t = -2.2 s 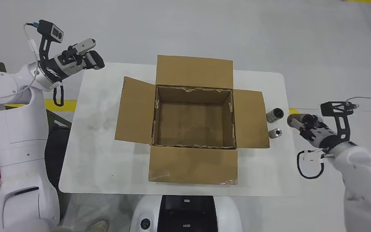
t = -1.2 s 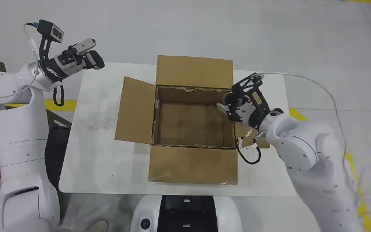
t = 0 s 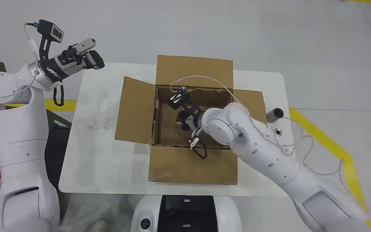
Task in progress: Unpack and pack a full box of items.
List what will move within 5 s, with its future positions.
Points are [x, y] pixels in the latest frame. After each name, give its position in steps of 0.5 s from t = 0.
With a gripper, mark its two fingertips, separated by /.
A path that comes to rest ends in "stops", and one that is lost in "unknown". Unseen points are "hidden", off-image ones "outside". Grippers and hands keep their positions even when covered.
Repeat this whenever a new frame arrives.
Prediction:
robot's right gripper: [176, 123]/[186, 115] [175, 125]/[184, 117] [174, 124]/[184, 117] [170, 128]/[188, 114] [167, 125]/[191, 106] [187, 120]/[215, 98] [230, 110]/[261, 95] [270, 110]/[303, 106] [275, 125]/[305, 124] [266, 132]/[295, 132] [264, 133]/[290, 133]

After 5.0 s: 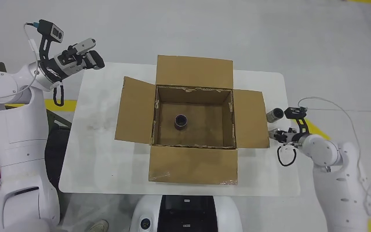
small silver metal cylinder: [275, 133] [275, 134] [277, 135] [278, 135] [278, 135] [279, 135] [279, 136] [281, 136] [288, 128] [288, 111] [256, 104]
robot's right gripper: [264, 133]/[290, 133] [267, 131]/[279, 131] [275, 131]/[281, 131] [279, 132]/[285, 132] [277, 132]/[283, 132] [274, 133]/[288, 135] [272, 133]/[289, 135] [277, 134]/[283, 135] [283, 127]/[289, 128] [287, 107]/[293, 107] [250, 102]/[257, 100]

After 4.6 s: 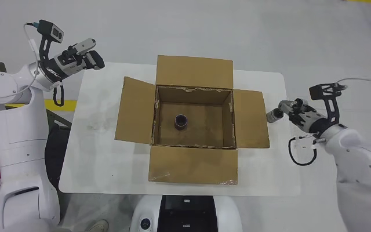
small silver metal cylinder: [288, 107] [248, 103] [221, 112] [207, 116] [198, 119] [194, 122] [192, 125] [192, 126] hidden [192, 126] [192, 126]
robot's right gripper: [282, 104]/[289, 104] [242, 103]/[249, 100] [214, 112]/[220, 108] [201, 116]/[206, 112] [193, 120]/[199, 117] [190, 125]/[195, 121] [187, 127]/[192, 123] [179, 132]/[200, 114] [179, 131]/[203, 109] [207, 112]/[236, 95] [243, 101]/[276, 90]

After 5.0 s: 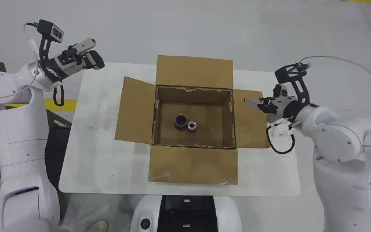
large metal cylinder: [275, 115] [275, 115] [275, 115] [275, 115] [275, 115] [274, 115] [275, 113] [279, 109] [287, 100] [280, 94] [254, 100]
robot's right gripper: [243, 101]/[276, 90] [269, 102]/[301, 102] [267, 110]/[296, 115] [263, 111]/[291, 116] [260, 112]/[288, 116] [264, 112]/[281, 113] [269, 110]/[280, 112] [272, 105]/[283, 107] [279, 98]/[290, 101] [286, 83]/[298, 85] [250, 96]/[261, 93]

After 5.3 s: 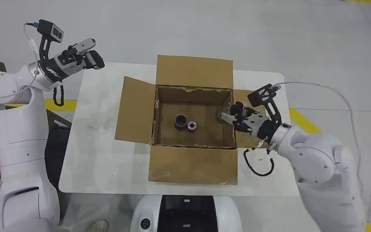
large metal cylinder: [228, 114] [215, 115] [212, 115] [208, 115] [207, 118] [208, 120] stops
robot's right gripper: [222, 114]/[232, 108] [207, 116]/[219, 109] [205, 115]/[216, 109] [202, 115]/[213, 109] [200, 118]/[211, 113] [198, 120]/[213, 113] [188, 121]/[215, 109] [192, 122]/[221, 109] [233, 103]/[249, 105] [259, 97]/[271, 102] [259, 97]/[271, 102]

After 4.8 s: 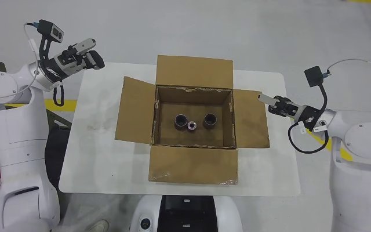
cardboard box: [194, 118] [194, 118] [194, 118] [194, 118] [194, 118] [194, 118] [194, 118] [193, 118] [191, 119] [190, 119] [185, 119]
robot's right gripper: [259, 97]/[271, 102] [259, 97]/[271, 102] [259, 97]/[271, 102] [259, 97]/[271, 102] [259, 97]/[271, 102] [259, 97]/[271, 102] [269, 97]/[273, 111] [267, 106]/[270, 121] [265, 111]/[259, 126] [260, 113]/[251, 122] [220, 118]/[228, 121]

